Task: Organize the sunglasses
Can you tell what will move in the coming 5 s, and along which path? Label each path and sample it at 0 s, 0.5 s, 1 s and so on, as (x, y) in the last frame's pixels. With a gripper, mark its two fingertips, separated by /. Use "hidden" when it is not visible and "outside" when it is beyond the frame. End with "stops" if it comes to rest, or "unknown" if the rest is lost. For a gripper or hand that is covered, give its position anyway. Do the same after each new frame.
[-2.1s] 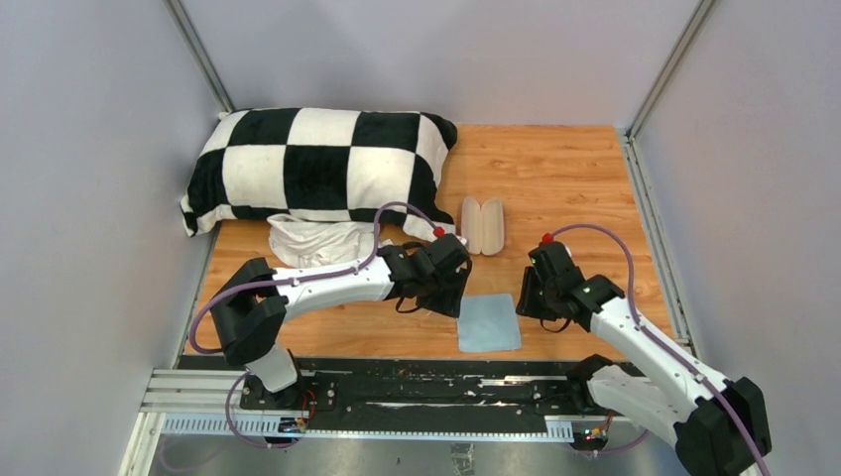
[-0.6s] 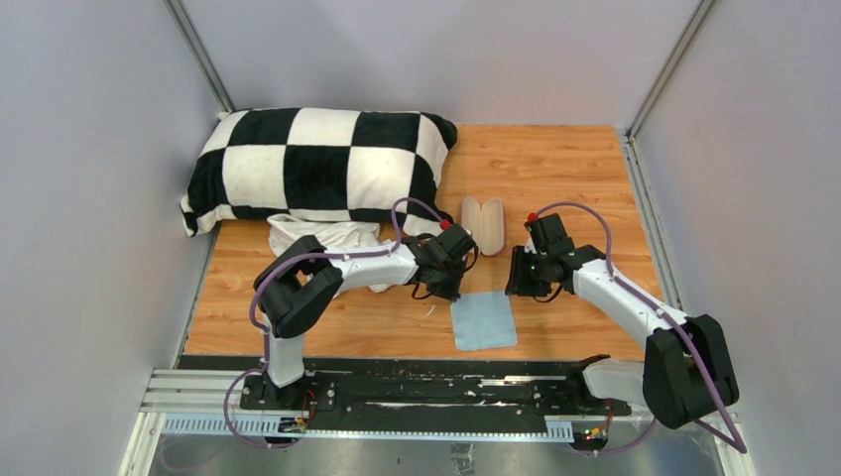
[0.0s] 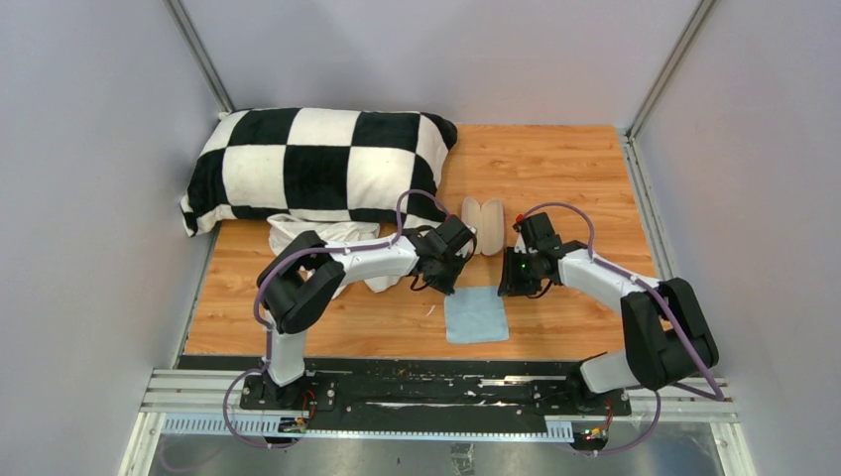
robot's left gripper: (449, 291)/(449, 291) (450, 289)/(450, 289) (451, 289)/(451, 289) (451, 290)/(451, 290) (451, 290)/(451, 290) (456, 286)/(456, 286) (455, 288)/(455, 288) (454, 304)/(454, 304) (452, 318)/(452, 318) stops
robot's right gripper: (499, 292)/(508, 293) (495, 284)/(501, 284) (499, 284)/(499, 284) (494, 284)/(502, 285) (495, 285)/(496, 285) (498, 282)/(498, 282) (501, 284)/(501, 284) (503, 299)/(503, 299) (505, 310)/(505, 310) (504, 315)/(504, 315) (506, 321)/(506, 321)

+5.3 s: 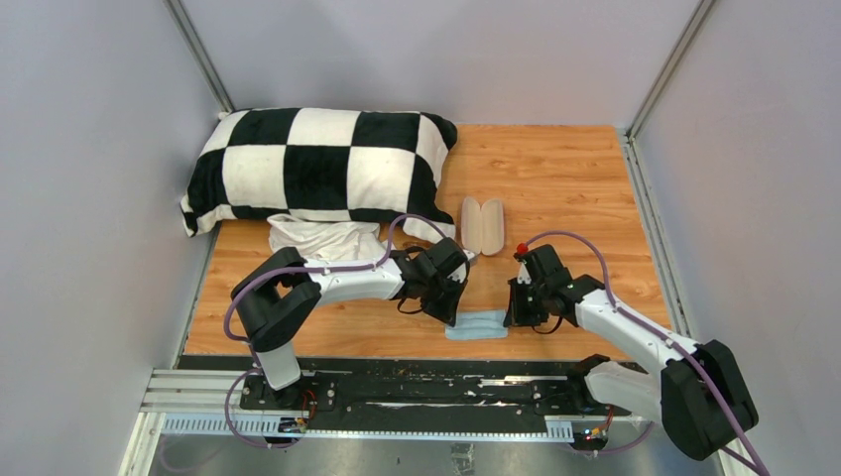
robot's left gripper: (455, 324)/(455, 324) (442, 323)/(450, 327) (463, 315)/(469, 318) (454, 314)/(458, 316) (466, 313)/(470, 314) (463, 319)/(467, 320) (463, 316)/(467, 317) (461, 291)/(469, 293) (417, 297)/(426, 299) stops
robot's right gripper: (505, 324)/(505, 324) (503, 327)/(510, 327) (504, 316)/(504, 316) (504, 326)/(504, 326) (490, 309)/(490, 309) (490, 309)/(490, 309) (495, 310)/(495, 310) (499, 269)/(505, 269) (498, 220)/(509, 222) (510, 225)/(510, 225) (525, 265)/(525, 265)

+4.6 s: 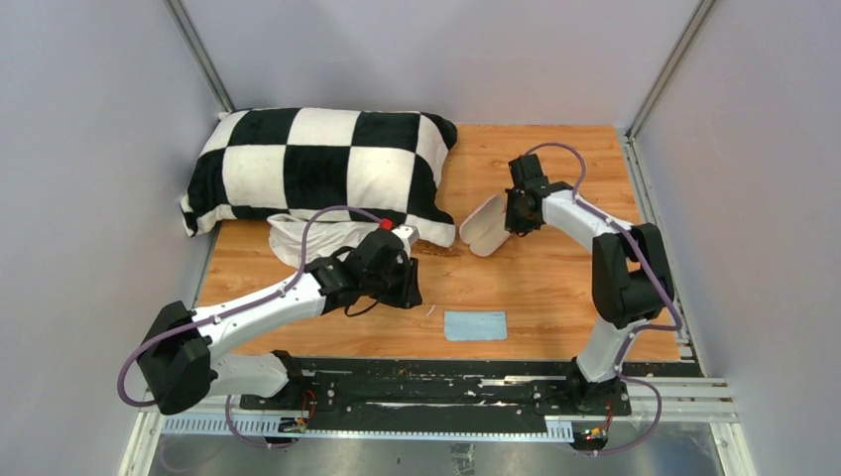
pink glasses case: (488, 225) (486, 222) (488, 225) (487, 225) (486, 227) (485, 223) (490, 229) (495, 243) (498, 270) (493, 276) (492, 277)
robot's right gripper: (513, 231)/(513, 231) (524, 261)/(525, 261) (486, 212)/(502, 214) (468, 215)/(479, 217) (465, 224)/(472, 225) (464, 224)/(474, 225) (468, 233)/(473, 233) (474, 238)/(474, 238) (475, 269)/(475, 269) (477, 280)/(477, 280) (472, 282)/(472, 282)

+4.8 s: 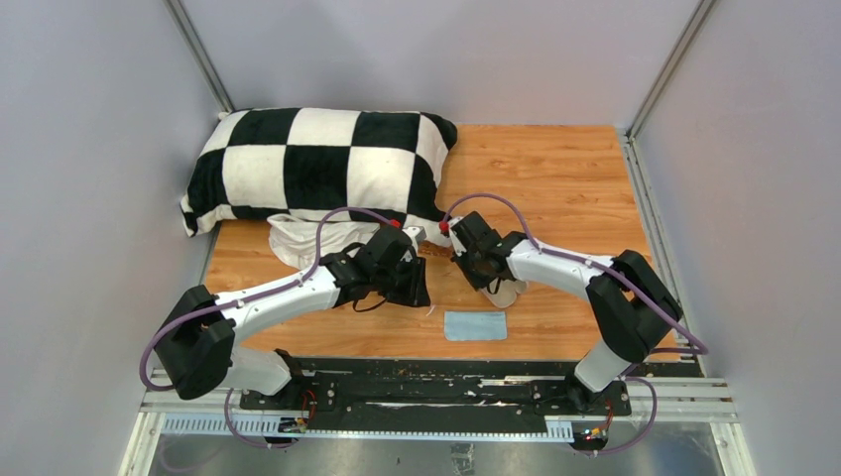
robot's left gripper: (420, 300)/(430, 302) (420, 299)/(429, 301) (420, 301)/(430, 303) (423, 302)/(433, 303) (428, 314)/(442, 314) (439, 324)/(456, 324) (441, 325)/(453, 324) (445, 327)/(455, 326) (445, 326)/(452, 325) (435, 318)/(448, 317) (445, 323)/(457, 323)
robot's right gripper: (475, 281)/(475, 281) (468, 284)/(473, 280) (468, 279)/(481, 269) (487, 272)/(508, 265) (495, 321)/(527, 323) (497, 322)/(514, 325) (496, 324)/(512, 327) stops

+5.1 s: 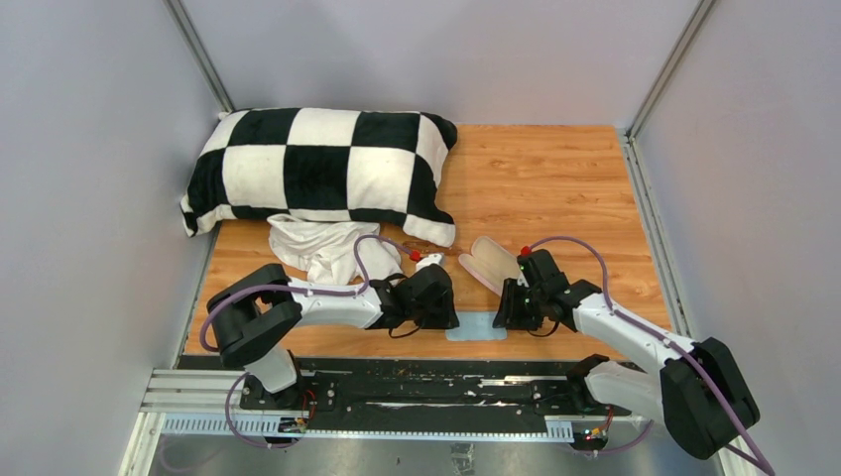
light blue cleaning cloth: (476, 326) (476, 326) (476, 326) (482, 315) (488, 276) (487, 271) (484, 277) (484, 284) stops
robot's left gripper: (446, 323)/(458, 322) (450, 323)/(452, 323) (451, 323)/(451, 323) (461, 311)/(461, 311) (479, 257)/(479, 257) (475, 252)/(475, 252) (462, 275)/(462, 275) stops
robot's right gripper: (495, 324)/(507, 326) (496, 324)/(504, 325) (501, 324)/(502, 324) (504, 323)/(504, 323) (504, 283)/(504, 283) (506, 282)/(506, 282) (504, 292)/(504, 292) (506, 289)/(506, 289) stops

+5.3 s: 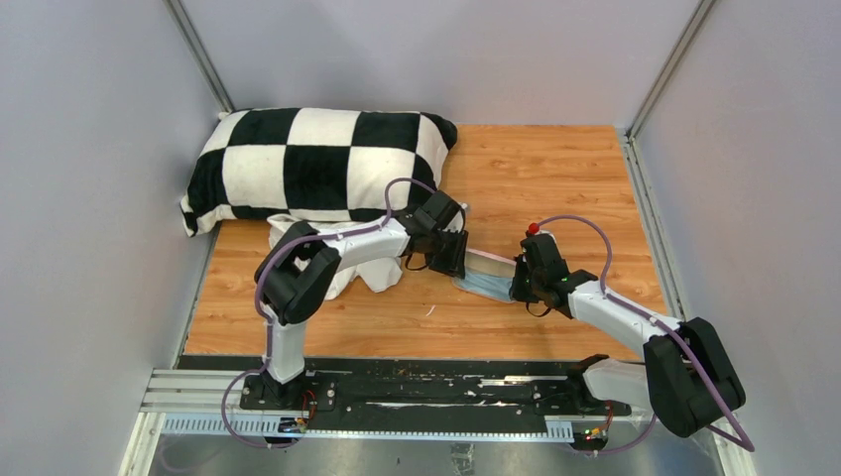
robot's left gripper: (455, 274)/(464, 275) (449, 276)/(456, 277) (448, 274)/(456, 276) (441, 267)/(451, 268) (371, 242)/(381, 239) (357, 258)/(368, 254) (356, 267)/(367, 263) (358, 269)/(369, 265) (361, 270)/(372, 267) stops
robot's right gripper: (512, 291)/(512, 291) (510, 285)/(518, 285) (516, 271)/(529, 272) (519, 258)/(533, 260) (443, 253)/(458, 248) (422, 246)/(435, 238) (416, 242)/(433, 233) (414, 251)/(432, 241) (421, 241)/(448, 238) (417, 254)/(438, 267) (420, 252)/(439, 266)

